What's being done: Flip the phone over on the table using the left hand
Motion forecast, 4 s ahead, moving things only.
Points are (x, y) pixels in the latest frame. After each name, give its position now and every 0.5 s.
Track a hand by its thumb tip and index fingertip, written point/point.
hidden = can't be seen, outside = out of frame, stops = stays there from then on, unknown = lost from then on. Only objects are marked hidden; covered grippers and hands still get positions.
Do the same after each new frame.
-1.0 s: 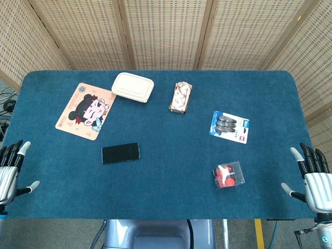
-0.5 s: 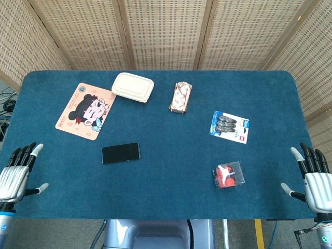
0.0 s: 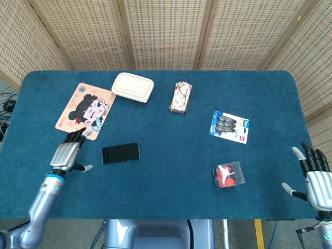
turquoise smartphone with black screen: (121, 153) (121, 153) (121, 153) (121, 153) (128, 152) (142, 152) (137, 155) (130, 159) (130, 159)
left robot hand: (92, 166)/(91, 131) (127, 163)/(129, 138) (132, 162)/(133, 139) (134, 162)/(135, 141) (140, 162)/(141, 141) (144, 160)/(144, 138) (132, 161)/(129, 135) (99, 164)/(91, 127) (67, 165)/(59, 125)

